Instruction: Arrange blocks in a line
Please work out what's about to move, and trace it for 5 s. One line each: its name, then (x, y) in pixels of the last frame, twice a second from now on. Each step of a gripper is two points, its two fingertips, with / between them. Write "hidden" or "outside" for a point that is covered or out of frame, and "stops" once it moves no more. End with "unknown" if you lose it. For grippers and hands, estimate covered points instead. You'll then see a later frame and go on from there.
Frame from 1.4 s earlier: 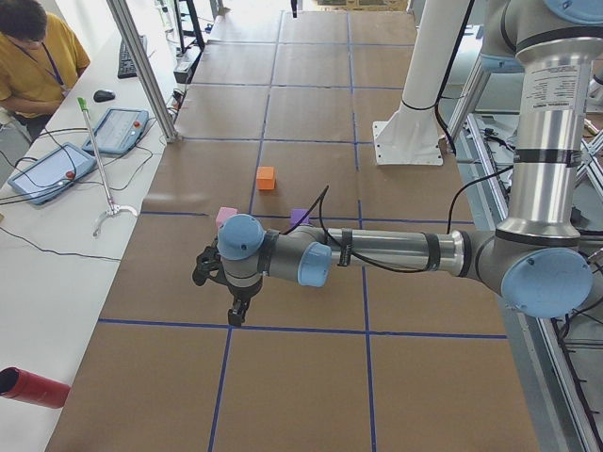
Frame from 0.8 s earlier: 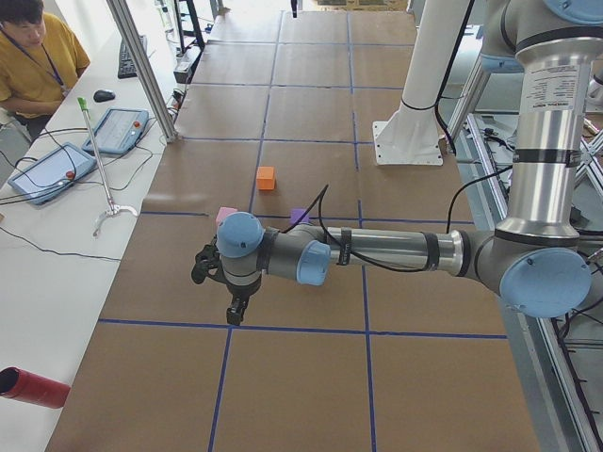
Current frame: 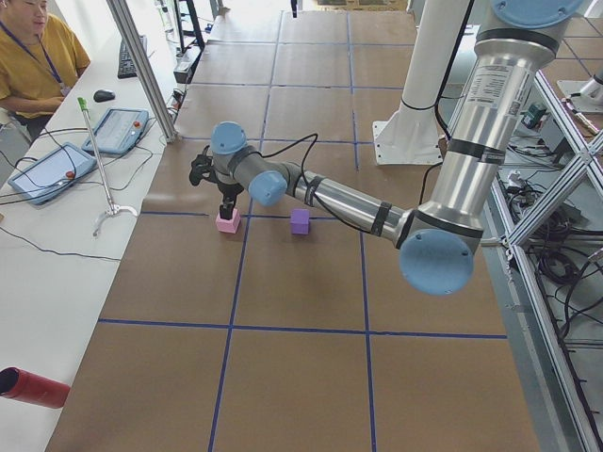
orange block: (266, 178) (266, 178) (266, 178) (266, 178) (263, 179) (262, 185) (263, 197) (264, 210) (265, 218) stops
left gripper: (225, 219)/(227, 214) (238, 208)/(240, 202) (252, 197)/(253, 190) (265, 186)/(267, 178) (264, 187)/(265, 179) (263, 192)/(264, 184) (263, 205)/(264, 197) (263, 218)/(265, 210) (256, 230)/(258, 221) (238, 240)/(240, 232) (220, 256)/(223, 248)

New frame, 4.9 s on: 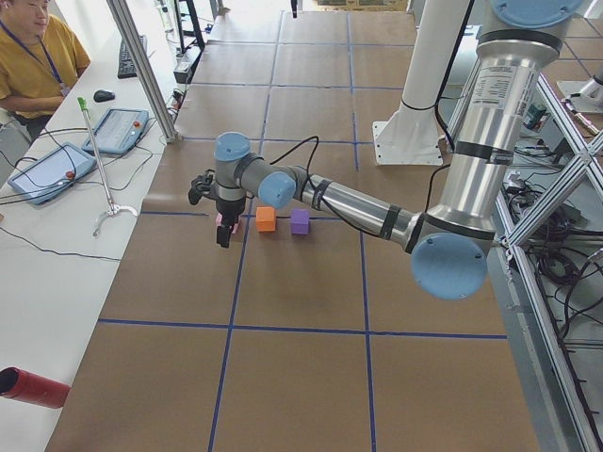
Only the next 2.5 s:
left gripper: (222, 248)/(225, 240) (211, 295)/(216, 286) (227, 326)/(231, 316) (235, 338)/(238, 328) (233, 336)/(236, 326) (232, 333)/(234, 325)

